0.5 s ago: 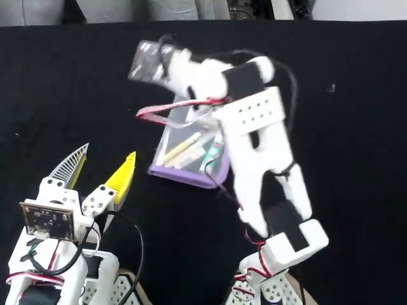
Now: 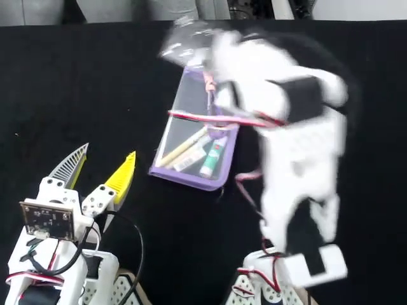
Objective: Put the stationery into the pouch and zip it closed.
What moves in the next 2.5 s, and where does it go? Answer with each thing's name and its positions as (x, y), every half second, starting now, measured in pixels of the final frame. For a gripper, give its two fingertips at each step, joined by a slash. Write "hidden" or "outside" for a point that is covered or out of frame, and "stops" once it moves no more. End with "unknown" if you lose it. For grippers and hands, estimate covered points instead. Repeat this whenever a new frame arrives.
left gripper: (88, 144)/(135, 151) (89, 144)/(93, 145) (73, 180)/(78, 179) (76, 194)/(80, 193) (78, 205)/(81, 205) (78, 205)/(81, 205)
right gripper: (225, 71)/(238, 66) (373, 75)/(383, 78) (315, 169)/(321, 170) (294, 188)/(299, 188) (277, 203)/(282, 203) (277, 203)/(281, 203)

